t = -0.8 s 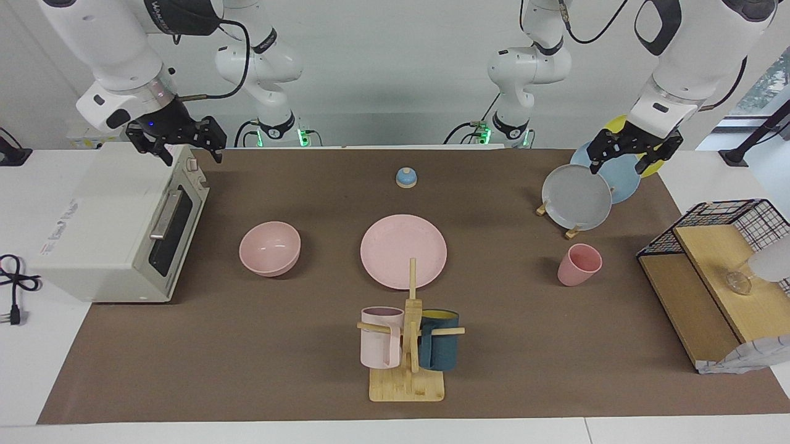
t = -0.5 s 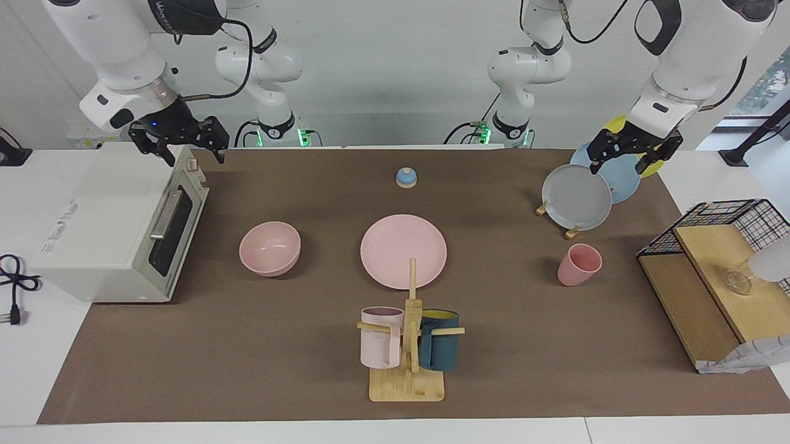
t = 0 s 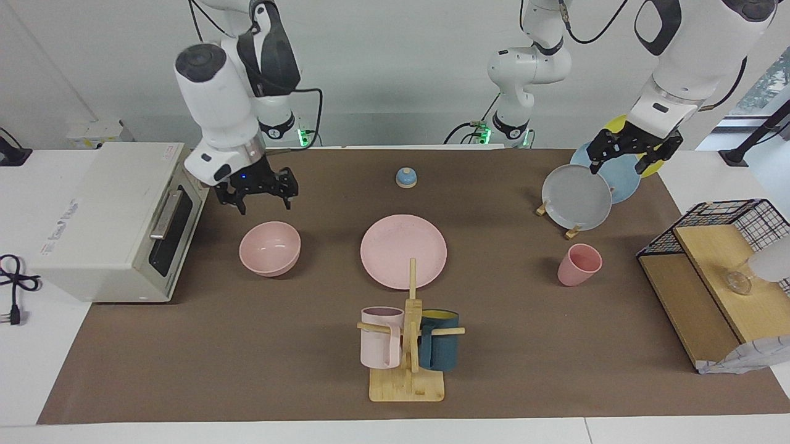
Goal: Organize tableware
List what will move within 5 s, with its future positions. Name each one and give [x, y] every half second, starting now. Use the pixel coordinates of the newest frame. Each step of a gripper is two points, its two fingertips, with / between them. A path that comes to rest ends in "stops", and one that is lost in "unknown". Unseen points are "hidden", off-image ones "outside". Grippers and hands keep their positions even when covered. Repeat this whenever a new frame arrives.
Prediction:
pink bowl: [269, 249] [269, 249] [269, 249] [277, 243] [318, 229] [389, 234] [402, 238] stops
pink cup: [579, 264] [579, 264] [579, 264] [579, 264] [579, 264] [579, 264] [579, 264] [579, 264] [579, 264] [577, 257] [534, 234]
robot's left gripper: [596, 171]/[639, 170] [596, 171]/[639, 170] [596, 171]/[639, 170] [594, 171]/[637, 171] [595, 169]/[637, 168] [593, 191]/[634, 188] [569, 259]/[605, 256] [556, 264]/[591, 259] [552, 265]/[575, 261] [567, 263]/[569, 263] [511, 227]/[513, 226]
robot's right gripper: [245, 211]/[286, 206] [277, 244]/[312, 239] [291, 248]/[313, 245] [305, 240]/[306, 239] [396, 219]/[398, 219] [428, 239]/[430, 239] [430, 241]/[432, 241] [425, 237]/[441, 238] [326, 232]/[362, 232] [224, 188]/[268, 187] [197, 191]/[241, 187]

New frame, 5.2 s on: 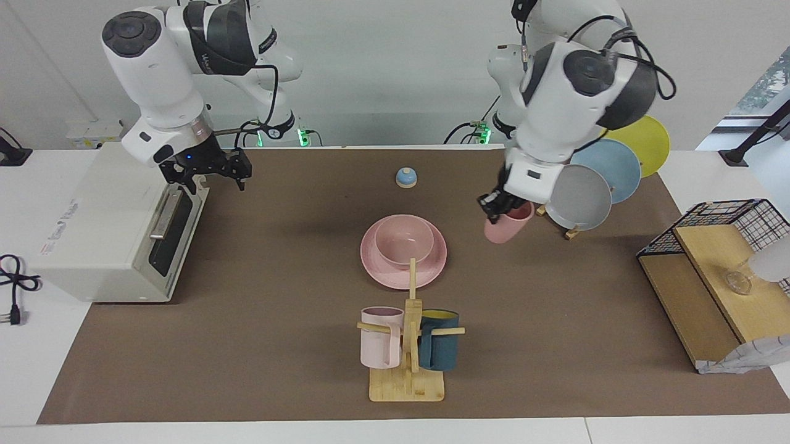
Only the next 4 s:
pink cup: [507, 222] [416, 225] [404, 235] stops
robot's left gripper: [446, 219]/[448, 218] [398, 231]/[400, 230] [389, 242]/[391, 242] [390, 249]/[397, 245] [444, 225]/[475, 208] [567, 176]/[606, 167] [574, 184]/[613, 178] [583, 155]/[623, 149] [580, 149]/[621, 144]
robot's right gripper: [190, 191]/[234, 188] [190, 186]/[234, 184] [188, 184]/[232, 181] [184, 181]/[228, 179] [176, 173]/[221, 172] [167, 171]/[212, 170] stops

